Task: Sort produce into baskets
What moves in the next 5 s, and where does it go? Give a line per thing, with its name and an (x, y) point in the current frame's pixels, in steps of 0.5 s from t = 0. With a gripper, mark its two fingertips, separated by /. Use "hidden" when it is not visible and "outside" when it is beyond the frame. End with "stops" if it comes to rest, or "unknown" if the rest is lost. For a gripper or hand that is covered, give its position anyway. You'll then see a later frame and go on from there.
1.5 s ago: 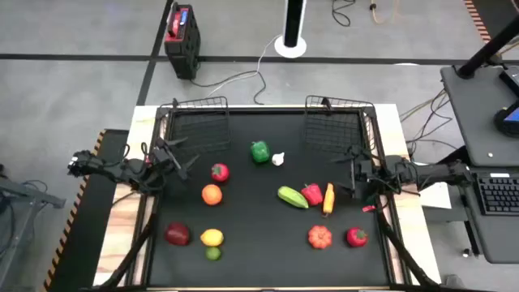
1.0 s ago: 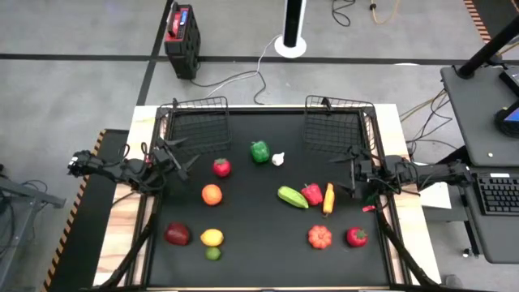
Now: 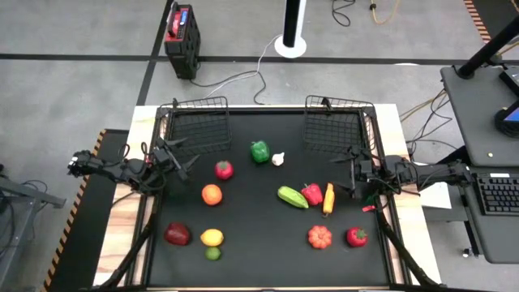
left gripper: (200, 155)/(188, 138) (200, 155)/(188, 138) (200, 155)/(188, 138) (200, 155)/(188, 138) (199, 156)/(189, 140) (197, 159)/(191, 148) (198, 169)/(192, 153) (197, 184)/(195, 164) (203, 197)/(203, 174) (209, 208)/(212, 183) (214, 207)/(218, 184)
right gripper: (331, 182)/(330, 161) (331, 182)/(330, 161) (331, 182)/(330, 161) (331, 182)/(330, 161) (332, 182)/(330, 162) (337, 180)/(333, 160) (340, 169)/(338, 149) (335, 161)/(336, 143) (331, 163)/(333, 145) stops

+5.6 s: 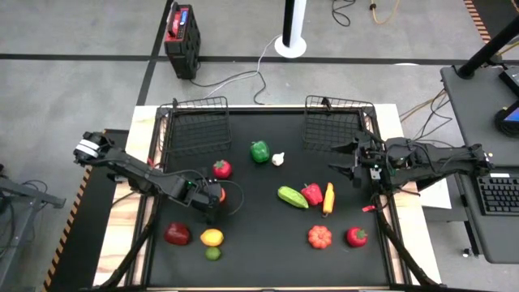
orange: (216, 195) (224, 190) (272, 156) (289, 144) (307, 133) (325, 124) (344, 130) (351, 127) stops
left gripper: (217, 204)/(221, 186) (226, 199)/(227, 182) (272, 166)/(264, 146) (291, 154)/(282, 135) (309, 142)/(301, 123) (325, 133)/(317, 114) (330, 136)/(320, 111) (317, 134)/(304, 114) (250, 191)/(242, 163) (240, 190)/(232, 163) (230, 190)/(221, 164)
right gripper: (328, 165)/(330, 148) (328, 166)/(330, 149) (334, 169)/(330, 149) (335, 168)/(331, 149) (335, 168)/(331, 148) (336, 168)/(332, 148) (336, 168)/(332, 148) (336, 168)/(332, 148) (336, 168)/(332, 148) (327, 179)/(323, 158) (318, 190)/(314, 168)

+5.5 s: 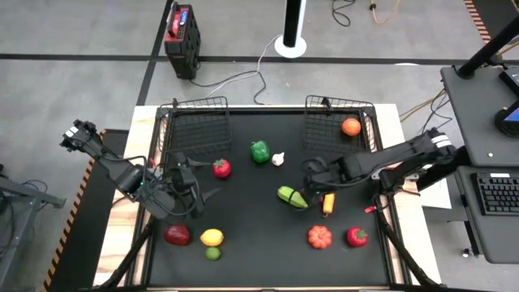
red bell pepper: (312, 194) (312, 194) (312, 194) (313, 192) (309, 186) (289, 173) (266, 192) (261, 196) (262, 200) (261, 198) (259, 195)
left gripper: (220, 189)/(211, 164) (220, 189)/(211, 164) (221, 188)/(211, 164) (221, 188)/(211, 164) (222, 195)/(215, 169) (227, 215)/(229, 187) (230, 209)/(233, 181) (243, 206)/(244, 180) (254, 211)/(259, 186) (260, 213)/(266, 189) (258, 206)/(260, 185)
right gripper: (309, 201)/(305, 178) (309, 204)/(306, 182) (309, 204)/(307, 183) (309, 202)/(308, 183) (305, 195)/(305, 177) (290, 184)/(292, 165) (270, 202)/(270, 182) (267, 208)/(265, 187) (268, 211)/(266, 189) (267, 210)/(265, 188) (270, 208)/(268, 184)

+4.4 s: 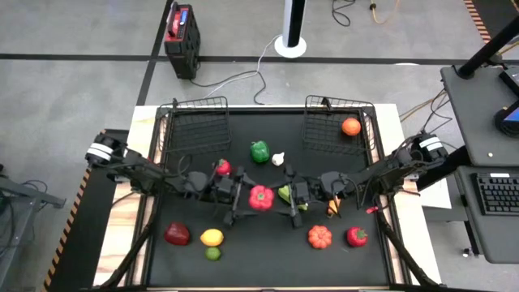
red bell pepper: (261, 198) (261, 199) (250, 178) (207, 132) (203, 121) (205, 121) (206, 122) (208, 123) (211, 127) (214, 131) (213, 134)
left gripper: (260, 214)/(267, 189) (260, 211)/(263, 189) (250, 188)/(247, 170) (211, 142)/(204, 126) (202, 130)/(203, 115) (203, 129)/(206, 115) (204, 130)/(208, 115) (205, 130)/(211, 116) (207, 134)/(214, 116) (209, 136)/(218, 115) (215, 145)/(219, 120)
right gripper: (267, 209)/(265, 188) (268, 212)/(265, 187) (278, 195)/(277, 172) stops

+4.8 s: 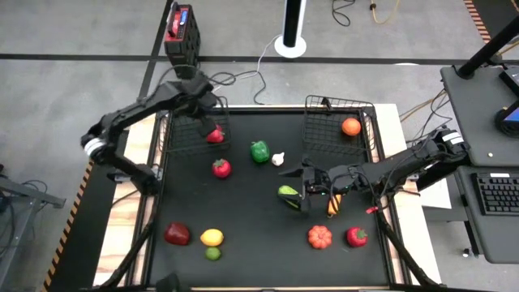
light green gourd: (293, 197) (293, 197) (293, 197) (293, 197) (293, 197) (293, 197) (277, 202) (251, 209) (238, 207) (228, 190) (218, 171)
left gripper: (212, 134)/(219, 110) (221, 162)/(220, 135) (214, 200)/(208, 175) (217, 205)/(211, 184) (220, 208)/(214, 187) (221, 208)/(217, 187) (230, 221)/(228, 199) (233, 216)/(232, 196) (232, 215)/(233, 195) (226, 199)/(224, 181) (219, 178)/(212, 162)
right gripper: (278, 194)/(278, 174) (278, 194)/(278, 174) (277, 196)/(279, 175) (285, 209)/(288, 185) (288, 207)/(294, 188) (288, 204)/(294, 191) (276, 210)/(279, 195) (253, 217)/(254, 202) (242, 215)/(244, 200) (248, 212)/(248, 194) (257, 210)/(254, 189)

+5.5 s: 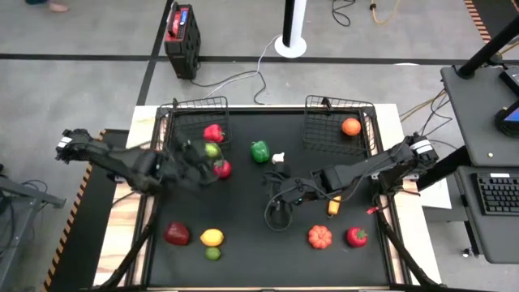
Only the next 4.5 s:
light green gourd: (208, 151) (199, 136) (191, 121) (193, 123) (193, 125) stops
left gripper: (212, 158)/(201, 144) (204, 143)/(196, 129) (195, 128)/(191, 115) (195, 129)/(193, 117) (195, 131)/(192, 118) (195, 133)/(191, 118) (198, 144)/(194, 127) (205, 168)/(204, 149) (210, 182)/(211, 162) (211, 183)/(212, 162)
right gripper: (266, 208)/(261, 183) (266, 208)/(261, 183) (266, 208)/(261, 183) (266, 208)/(261, 183) (266, 207)/(262, 183) (266, 207)/(262, 183) (268, 199)/(265, 176) (272, 180)/(271, 158) (275, 168)/(275, 148) (277, 167)/(276, 150)

